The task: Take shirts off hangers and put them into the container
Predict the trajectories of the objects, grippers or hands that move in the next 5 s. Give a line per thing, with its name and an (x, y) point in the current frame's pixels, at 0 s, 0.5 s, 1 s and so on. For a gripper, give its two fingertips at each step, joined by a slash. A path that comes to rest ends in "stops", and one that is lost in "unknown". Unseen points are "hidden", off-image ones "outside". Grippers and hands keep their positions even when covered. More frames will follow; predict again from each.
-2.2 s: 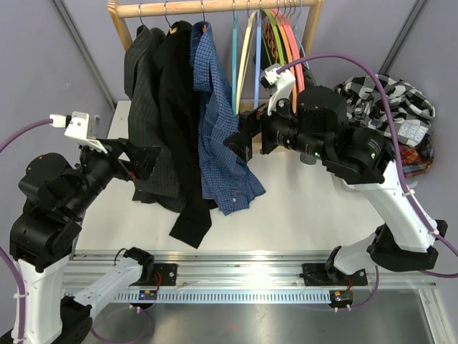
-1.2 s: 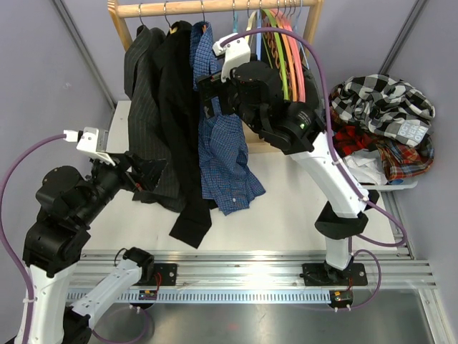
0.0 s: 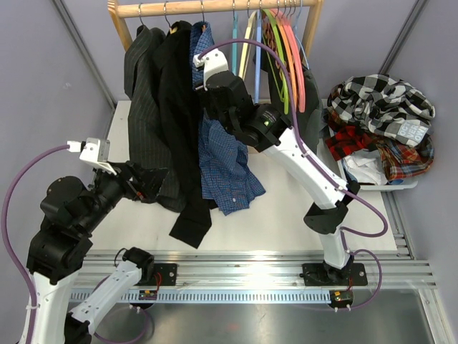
blue checked shirt: (223, 136) (222, 136) (229, 125) (254, 155) (256, 198) (260, 196) (260, 197) (259, 187) (256, 173) (266, 179) (280, 193)
orange hanger: (208, 66) (203, 65) (217, 49) (230, 99) (224, 188) (229, 173) (230, 177) (226, 163) (220, 139) (207, 155) (192, 185)
robot's left gripper: (141, 163)/(167, 168) (142, 166)/(167, 171) (143, 167)/(167, 172) (154, 163)/(176, 168) (207, 163)/(224, 179) (211, 154)/(235, 161) (219, 142)/(245, 145) (237, 141)/(238, 141) (220, 103)/(222, 103) (181, 114)/(183, 114) (169, 151)/(171, 151)
robot's right gripper: (207, 99)/(218, 95) (217, 91)/(220, 90) (234, 59)/(238, 58) (279, 116)/(283, 114) (266, 185)/(268, 183) (283, 177)/(286, 174) (284, 182)/(286, 180) (290, 185)/(293, 182) (280, 189)/(299, 171) (309, 172)/(309, 172) (379, 158)/(379, 158)

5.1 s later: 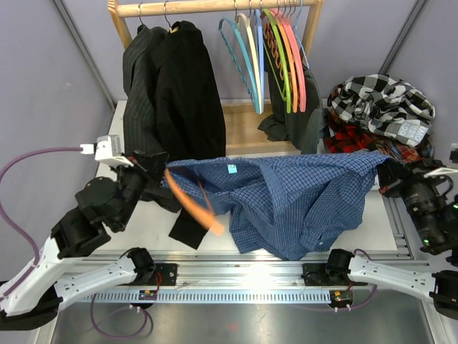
blue checked shirt: (284, 196) (265, 203) (253, 212) (249, 219) (253, 229) (255, 233) stops
orange hanger: (188, 193) (186, 203) (174, 218) (159, 225) (160, 220) (202, 196) (245, 170) (251, 159) (249, 154) (244, 149) (227, 112)
robot's left gripper: (162, 153)/(163, 152) (187, 143)/(188, 143) (202, 148)/(202, 148) (129, 191)/(129, 191) (141, 192)/(141, 192) (208, 149)/(208, 149) (244, 129)/(244, 129) (248, 116)/(248, 116) (239, 116)/(239, 116) (216, 122)/(248, 121) (146, 144)/(168, 143)
robot's right gripper: (379, 153)/(379, 153) (293, 166)/(293, 166) (281, 184)/(281, 184) (295, 190)/(295, 190) (285, 189)/(311, 188) (273, 184)/(300, 176) (259, 189)/(282, 176) (243, 197)/(267, 186) (254, 197)/(257, 195) (261, 198)/(264, 197) (251, 178)/(254, 177)

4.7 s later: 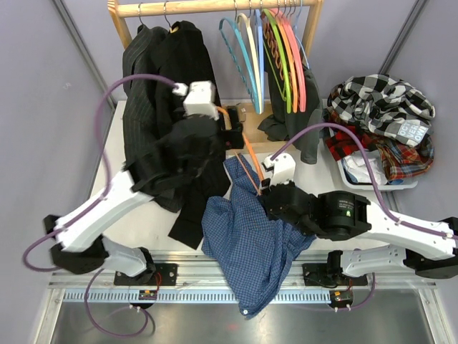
blue checked shirt: (255, 233) (255, 233) (255, 233) (255, 233) (255, 233) (255, 233) (254, 236) (241, 223) (278, 194) (334, 160) (387, 119)
orange hanger: (241, 147) (220, 94) (216, 68) (220, 55) (221, 57) (222, 62) (221, 61) (220, 62) (222, 62) (224, 62) (226, 62)
robot's left gripper: (206, 124)/(238, 124) (145, 158)/(164, 158) (154, 172)/(175, 174) (154, 173)/(174, 176) (157, 175)/(177, 178) (158, 176)/(178, 179) (160, 184)/(182, 186) (166, 186)/(188, 188) (167, 188)/(188, 190) (176, 186)/(198, 189) (176, 185)/(198, 188)
robot's right gripper: (261, 197)/(264, 195) (236, 162)/(239, 160) (237, 107)/(241, 107) (233, 98)/(237, 98) (229, 98)/(239, 96) (218, 159)/(244, 147) (265, 239)/(290, 235) (253, 225)/(261, 226) (274, 221)/(275, 222) (348, 176)/(349, 178) (410, 103)/(411, 106)

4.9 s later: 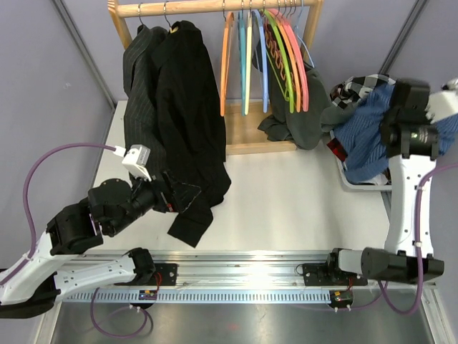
blue checked shirt: (383, 130) (407, 57) (382, 106) (382, 106) (384, 102) stops
yellow hanger with wavy bar: (178, 64) (178, 64) (178, 64) (178, 64) (178, 64) (178, 64) (178, 64) (178, 64) (178, 64) (179, 62) (185, 55)
robot's left gripper: (177, 185)/(199, 188) (166, 186)/(187, 189) (168, 190)/(188, 192) (169, 192)/(189, 193) (168, 191)/(189, 193) (161, 186)/(180, 192) (153, 187)/(170, 193) (157, 192)/(174, 197) (156, 194)/(172, 199) (149, 197)/(163, 202) (150, 197)/(164, 202)
robot's right gripper: (402, 117)/(403, 120) (450, 33)/(452, 36) (385, 125)/(386, 126) (387, 124)/(388, 127) (398, 80)/(414, 104) (317, 85)/(348, 81) (183, 121)/(210, 103) (163, 90)/(196, 82) (150, 93)/(180, 87) (174, 78)/(187, 78) (190, 74)/(193, 73)

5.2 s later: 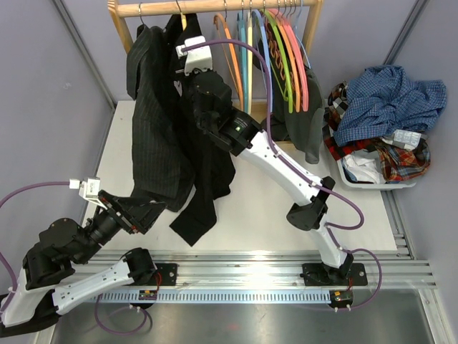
black shirt: (199, 134) (211, 157) (233, 203) (238, 210) (239, 205) (240, 200) (238, 190) (244, 191) (252, 190) (240, 190) (241, 203)
yellow hanger with wavy bar: (188, 52) (199, 87) (217, 155) (226, 163) (233, 154) (240, 146) (221, 133) (207, 142) (193, 160) (178, 172) (186, 196)
robot's left gripper: (150, 197)/(165, 202) (152, 189)/(169, 194) (185, 151)/(208, 159) (219, 136)/(243, 145) (233, 134)/(233, 134) (245, 106)/(245, 106) (211, 80)/(211, 80) (200, 106)/(200, 106) (165, 124)/(165, 124) (139, 127)/(139, 127) (185, 148)/(185, 148)
robot's right gripper: (192, 67)/(196, 66) (214, 90)/(218, 89) (240, 177)/(243, 175) (249, 191)/(252, 189) (251, 193)/(254, 190) (242, 199)/(261, 186) (250, 211)/(263, 203) (277, 195)/(277, 195) (310, 170)/(310, 170) (306, 174)/(306, 174) (285, 190)/(285, 190)

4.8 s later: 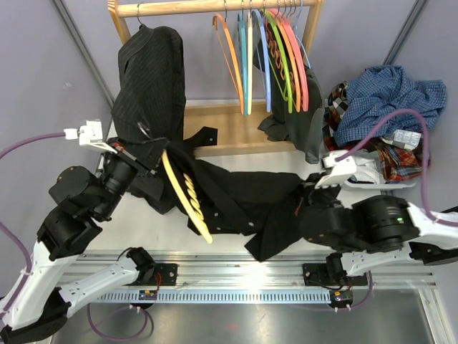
black shirt: (240, 199) (245, 213) stops
yellow hanger with wavy bar: (183, 188) (192, 211) (198, 203) (205, 195) (212, 187) (215, 178) (220, 159) (224, 134) (214, 73) (221, 45) (216, 57)
robot's left gripper: (165, 138)/(165, 138) (191, 161)/(191, 161) (170, 161)/(170, 161) (187, 159)/(187, 159) (201, 151)/(201, 151) (207, 140)/(207, 140) (209, 142)/(210, 143) (157, 135)/(185, 134) (140, 174)/(165, 172) (143, 179)/(166, 177) (146, 179)/(169, 177)
robot's right gripper: (292, 182)/(292, 182) (279, 198)/(279, 198) (259, 202)/(283, 194) (246, 198)/(272, 184) (256, 196)/(282, 180) (241, 208)/(261, 193) (247, 199)/(250, 198) (253, 184)/(255, 183) (223, 112)/(227, 111) (230, 79)/(233, 78) (224, 103)/(231, 102)

